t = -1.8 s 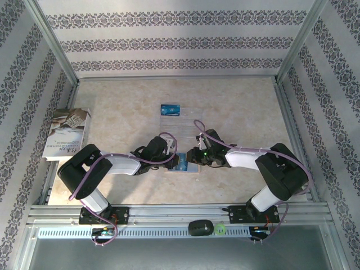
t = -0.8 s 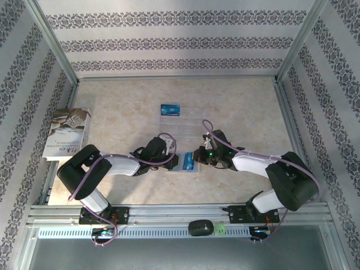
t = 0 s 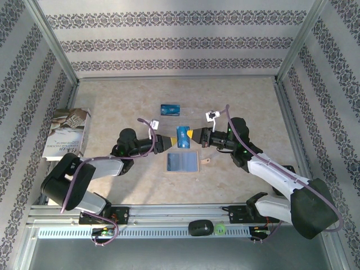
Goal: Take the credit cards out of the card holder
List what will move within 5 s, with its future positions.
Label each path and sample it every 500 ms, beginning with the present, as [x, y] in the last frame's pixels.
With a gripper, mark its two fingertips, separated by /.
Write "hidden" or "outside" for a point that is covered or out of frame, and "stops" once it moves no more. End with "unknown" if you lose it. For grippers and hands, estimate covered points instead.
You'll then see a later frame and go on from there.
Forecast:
blue VIP credit card: [183, 137] [182, 138] [180, 137] [178, 135] [178, 135] [175, 136] [176, 133] [180, 110] [176, 105] [172, 106] [173, 107]
robot's left gripper: [176, 138]/[177, 138] [176, 137]/[176, 138] [175, 137]/[175, 138] [173, 137]/[174, 139] [172, 138]/[173, 140] [170, 138]/[170, 140] [170, 139]/[170, 139] [175, 112]/[175, 112] [169, 108]/[169, 108] [165, 105]/[165, 105] [166, 105]/[166, 105]
robot's right gripper: [187, 130]/[187, 130] [187, 128]/[187, 128] [184, 130]/[184, 130] [183, 128]/[183, 128] [182, 128]/[182, 128] [181, 130]/[181, 130] [178, 129]/[179, 128] [200, 129]/[201, 129] stops

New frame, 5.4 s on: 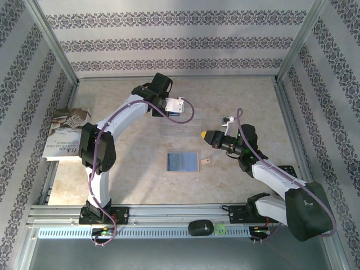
robot's left gripper: [168, 106]/[168, 106] [168, 108]/[168, 108] [168, 96]/[169, 102] [151, 74]/[160, 80] [142, 125]/[150, 126] [144, 134]/[150, 135] [159, 156]/[162, 156] [173, 159]/[173, 159] [173, 161]/[173, 161] stops
robot's right gripper: [202, 131]/[202, 131] [202, 131]/[202, 131] [202, 131]/[202, 131] [178, 150]/[182, 149] [166, 164]/[173, 159] [169, 164]/[171, 162] [174, 160]/[174, 160] [174, 161]/[174, 161] [180, 162]/[180, 162] [189, 153]/[195, 153] [177, 159]/[180, 159]

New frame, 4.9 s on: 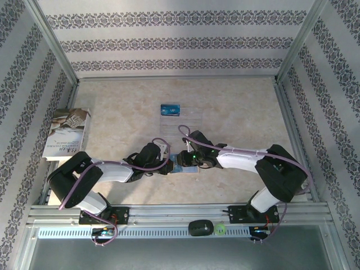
robot's left gripper: [174, 164]/[175, 164] [173, 164]/[174, 164] [173, 164]/[174, 164] [169, 164]/[170, 165] stops
robot's right gripper: [176, 158]/[179, 158] [176, 160]/[179, 160] [177, 161]/[177, 161] [183, 158]/[185, 158] [173, 158]/[176, 158] [172, 164]/[174, 164] [173, 163]/[176, 163] [175, 163]/[177, 163] [174, 164]/[176, 164] [179, 162]/[179, 162] [180, 163]/[181, 163]

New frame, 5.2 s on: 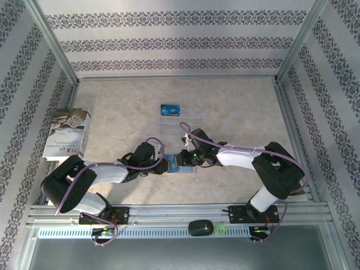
robot's left gripper: [169, 163]/[169, 164] [168, 163]/[168, 163] [168, 163]/[168, 163] [168, 163]/[168, 163] [166, 163]/[167, 163] [165, 159]/[167, 159] [164, 161]/[165, 161] [163, 161]/[165, 161] [164, 161]/[165, 161] [164, 162]/[165, 162] [167, 154]/[169, 155]
robot's right gripper: [175, 160]/[177, 160] [174, 161]/[177, 161] [175, 161]/[178, 161] [176, 162]/[176, 162] [183, 159]/[183, 159] [173, 157]/[176, 157] [172, 160]/[175, 160] [173, 161]/[175, 161] [174, 161]/[174, 161] [181, 158]/[183, 158] [180, 156]/[182, 156]

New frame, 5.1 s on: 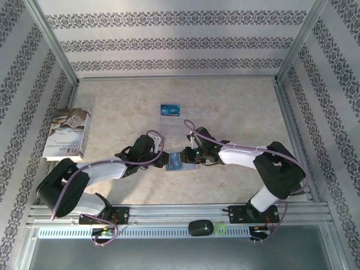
blue VIP credit card: [175, 161] [176, 161] [176, 161] [176, 161] [179, 161] [181, 161] [181, 161] [181, 161] [182, 160] [184, 152] [179, 128]
robot's left gripper: [169, 155]/[170, 155] [171, 158]/[172, 158] [171, 158]/[172, 158] [171, 158]/[172, 158] [171, 158]/[172, 158] [171, 158]/[171, 158] [175, 152]/[176, 152] [175, 159]/[175, 159] [176, 158]/[176, 158] [175, 158]/[176, 158] [166, 138]/[172, 139]
robot's right gripper: [179, 156]/[182, 157] [180, 159]/[182, 159] [178, 158]/[181, 159] [179, 159]/[180, 159] [183, 159]/[183, 159] [188, 158]/[191, 158] [183, 156]/[187, 157] [183, 158]/[186, 159] [181, 158]/[183, 158] [190, 154]/[190, 154] [179, 117]/[179, 117]

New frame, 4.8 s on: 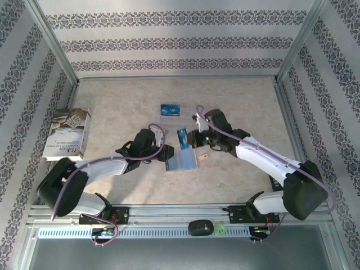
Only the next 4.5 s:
blue VIP credit card: [183, 138] [169, 106] [170, 103] [170, 107] stops
robot's left gripper: [173, 148]/[176, 149] [148, 138]/[163, 139] [135, 140]/[151, 139] [133, 141]/[150, 139] [133, 141]/[150, 139] [133, 141]/[150, 139] [134, 141]/[150, 139] [133, 144]/[148, 140] [129, 146]/[142, 140] [131, 148]/[143, 144]
robot's right gripper: [185, 135]/[185, 135] [171, 104]/[172, 104] [169, 99]/[170, 99] [171, 105]/[171, 105] [170, 104]/[170, 104] [170, 105]/[170, 105] [166, 107]/[167, 101] [166, 96]/[172, 90] [167, 159]/[173, 154] [166, 166]/[171, 160]

